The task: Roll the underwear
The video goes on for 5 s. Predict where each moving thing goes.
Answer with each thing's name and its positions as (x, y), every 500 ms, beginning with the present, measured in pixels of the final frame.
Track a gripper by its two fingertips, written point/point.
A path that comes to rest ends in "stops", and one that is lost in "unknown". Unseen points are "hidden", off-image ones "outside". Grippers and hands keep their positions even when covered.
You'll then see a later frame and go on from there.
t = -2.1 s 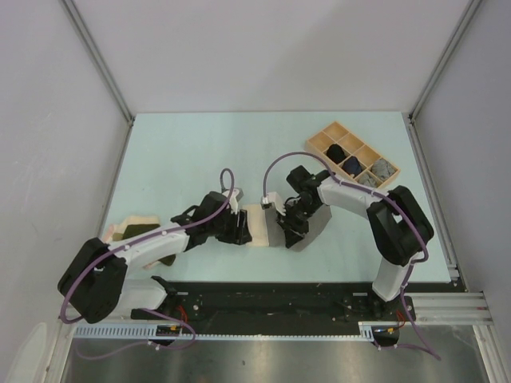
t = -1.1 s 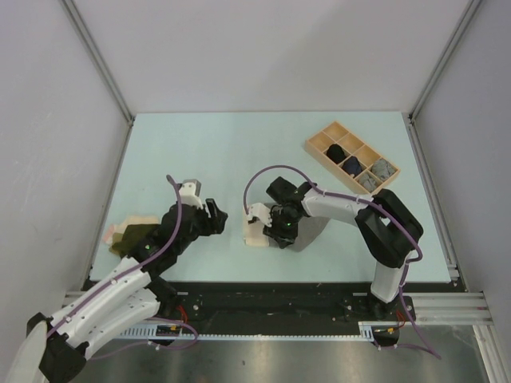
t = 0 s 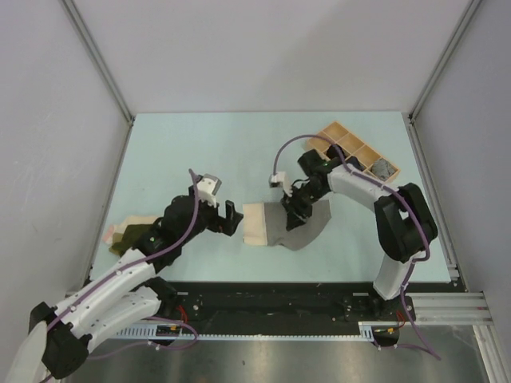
robot's left gripper: (218, 205)/(242, 215) (238, 222)/(246, 248) (249, 234)/(248, 257) (251, 229)/(250, 249) (252, 233)/(252, 240) (251, 239)/(251, 239) (250, 249)/(250, 249) (249, 233)/(249, 233) (249, 223)/(249, 223) stops
robot's right gripper: (287, 229)/(288, 223) (308, 242)/(302, 229) (302, 253)/(294, 239) (296, 252)/(290, 242) (294, 244)/(293, 243) (296, 244)/(296, 244) (296, 242)/(296, 241) (293, 228)/(293, 228) (290, 214)/(290, 214) (289, 213)/(289, 212) (288, 212)/(287, 211)

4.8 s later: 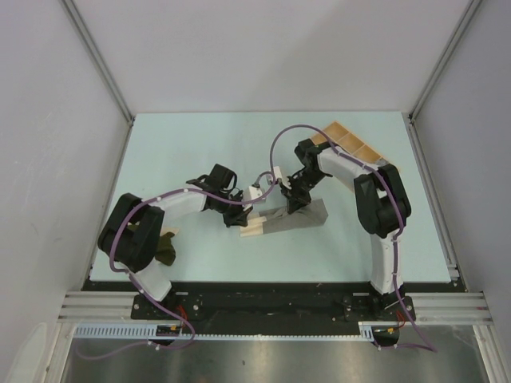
robot's left gripper: (246, 225)/(246, 225) (245, 226)/(245, 226) (243, 207)/(246, 214) (242, 199)/(248, 207) (247, 203)/(254, 210) (248, 209)/(254, 215) (249, 215)/(254, 220) (250, 232)/(255, 235) (266, 245)/(271, 247) (268, 247)/(275, 251) (247, 219)/(258, 225)
robot's right gripper: (289, 213)/(288, 212) (288, 213)/(288, 210) (290, 209)/(290, 204) (292, 200)/(292, 197) (312, 206)/(316, 200) (319, 211)/(325, 206) (320, 209)/(321, 209) (308, 196)/(309, 195) (290, 186)/(291, 184) (289, 181)/(292, 173) (293, 182)/(295, 170)

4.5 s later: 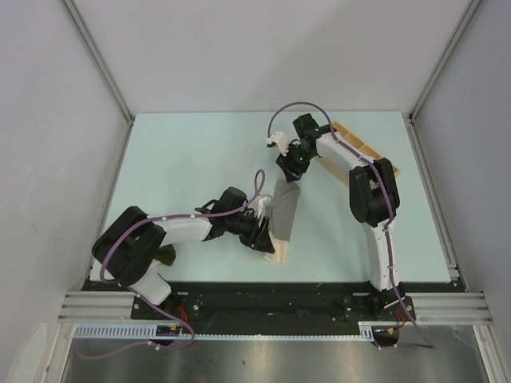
robot's left gripper: (268, 247)/(275, 251) (247, 219)/(258, 225) (216, 180)/(235, 185) (200, 178)/(222, 190) (199, 179)/(221, 194) (200, 179)/(222, 195) (206, 182)/(226, 200) (213, 184)/(231, 205) (221, 189)/(237, 211) (271, 239)/(272, 269) (284, 249)/(282, 271)
robot's right gripper: (289, 181)/(292, 173) (293, 182)/(295, 171) (283, 248)/(277, 235) (284, 265)/(278, 252) (281, 266)/(275, 253) (281, 264)/(277, 255) (288, 254)/(286, 248) (297, 260)/(293, 252) (297, 246)/(294, 234) (312, 226)/(311, 213) (313, 229)/(311, 216)

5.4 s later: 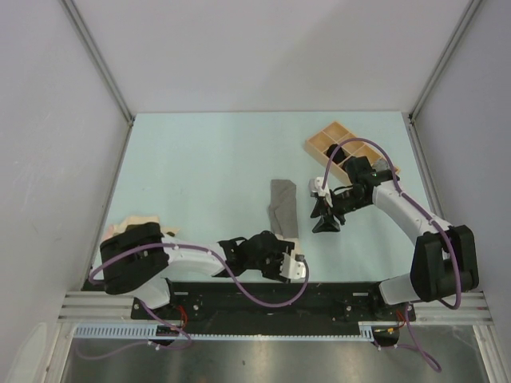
robot's left gripper: (288, 249)/(286, 269) (294, 250)/(292, 265) (295, 252)/(293, 263) (294, 252)/(292, 263) (292, 254)/(292, 264) (286, 254)/(287, 262) (276, 237)/(279, 250) (244, 217)/(259, 231) (239, 216)/(255, 229) stops
robot's right gripper: (312, 231)/(310, 218) (313, 232)/(311, 219) (313, 233)/(311, 220) (313, 234)/(310, 221) (313, 235)/(311, 222) (312, 238)/(309, 225) (309, 247)/(305, 235) (293, 266)/(287, 253) (293, 263)/(287, 249) (285, 259)/(282, 252) (284, 253)/(284, 253)

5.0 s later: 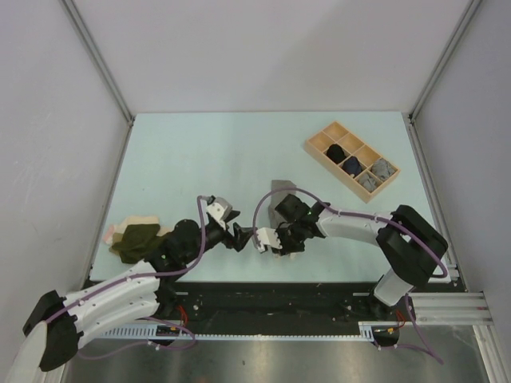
robot's left gripper: (241, 213)/(257, 228) (257, 232)/(266, 252) (268, 239)/(274, 260) (278, 235)/(283, 254) (284, 234)/(286, 239) (291, 237)/(292, 238) (285, 239)/(285, 239) stops
robot's right gripper: (284, 253)/(284, 253) (293, 253)/(293, 252) (293, 246)/(293, 246) (289, 237)/(289, 237) (291, 237)/(291, 237) (291, 237)/(291, 237) (291, 237)/(290, 237) (293, 219)/(292, 216) (304, 238)/(300, 228) (298, 249)/(292, 238) (298, 246)/(292, 234)

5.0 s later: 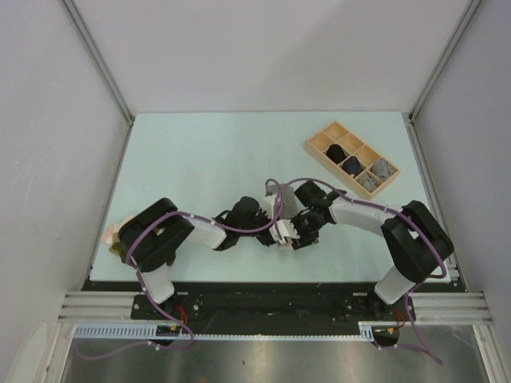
robot's left gripper: (286, 238)/(286, 238) (274, 233)/(276, 234) (252, 232)/(257, 237) (264, 247)/(269, 263) (284, 250)/(285, 272) (288, 249)/(289, 265) (289, 256)/(289, 256) (287, 250)/(287, 250) (288, 248)/(288, 248) (288, 247)/(288, 247) (285, 243)/(288, 243)
robot's right gripper: (298, 246)/(292, 235) (296, 245)/(293, 238) (294, 242)/(292, 239) (295, 250)/(294, 248) (296, 255)/(295, 254) (296, 255)/(295, 254) (298, 255)/(295, 251) (309, 221)/(307, 213) (302, 251)/(296, 240) stops

